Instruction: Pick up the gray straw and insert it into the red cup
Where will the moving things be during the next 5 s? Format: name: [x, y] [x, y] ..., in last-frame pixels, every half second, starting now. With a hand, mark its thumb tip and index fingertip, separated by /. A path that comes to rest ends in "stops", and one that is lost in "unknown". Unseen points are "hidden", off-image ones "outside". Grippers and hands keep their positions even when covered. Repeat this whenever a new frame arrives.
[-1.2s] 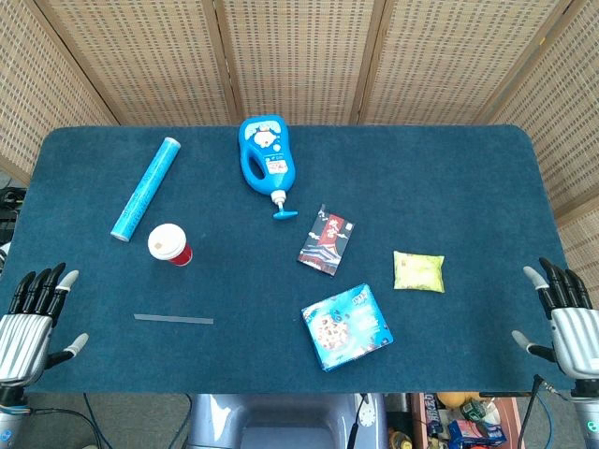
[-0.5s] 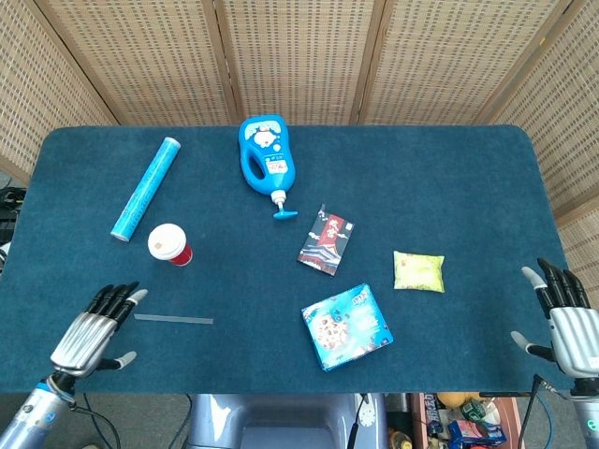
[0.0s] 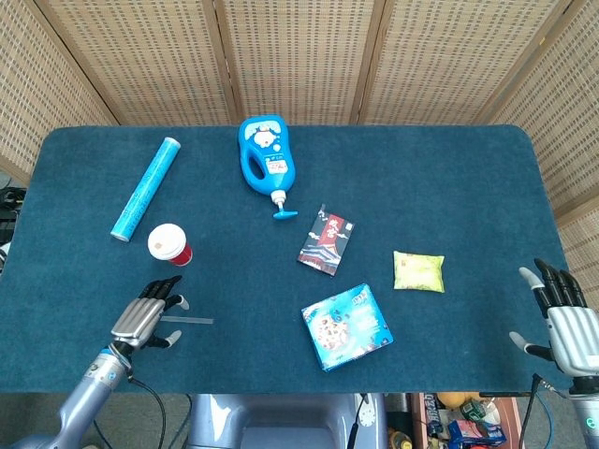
gray straw: [174, 319] [174, 319] [174, 319] [174, 319] [174, 319] [173, 320] [175, 318] [171, 286] [151, 247] [135, 234] [140, 230]
left robot hand: [180, 332]/[187, 308] [194, 327]/[199, 308] [199, 327]/[202, 314] [202, 326]/[205, 315] [203, 324]/[205, 317] [203, 325]/[203, 320] [205, 326]/[205, 320] [184, 290]/[184, 283] [150, 242]/[149, 235] [131, 225]/[128, 218] [135, 217]/[131, 211]
right robot hand: [511, 333]/[520, 268] [510, 334]/[520, 268] [510, 333]/[521, 268] [510, 333]/[520, 268] [509, 334]/[518, 268] [508, 334]/[517, 269] [506, 335]/[513, 271] [508, 333]/[516, 268] [512, 328]/[522, 265] [517, 325]/[530, 262] [520, 325]/[533, 260]

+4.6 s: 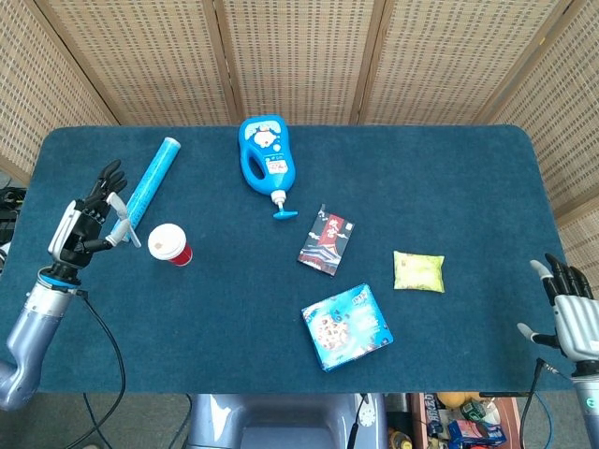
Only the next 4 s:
gray straw: [132, 233] [142, 229] [143, 231] [146, 232] [148, 232] [150, 234] [154, 239] [158, 243] [159, 245]
left robot hand: [128, 223]/[124, 216] [137, 215]/[133, 210] [138, 218]/[134, 212] [141, 218]/[137, 212] [143, 218]/[140, 212] [146, 219]/[143, 214] [149, 224]/[147, 219] [151, 228]/[148, 215] [147, 229]/[137, 185]

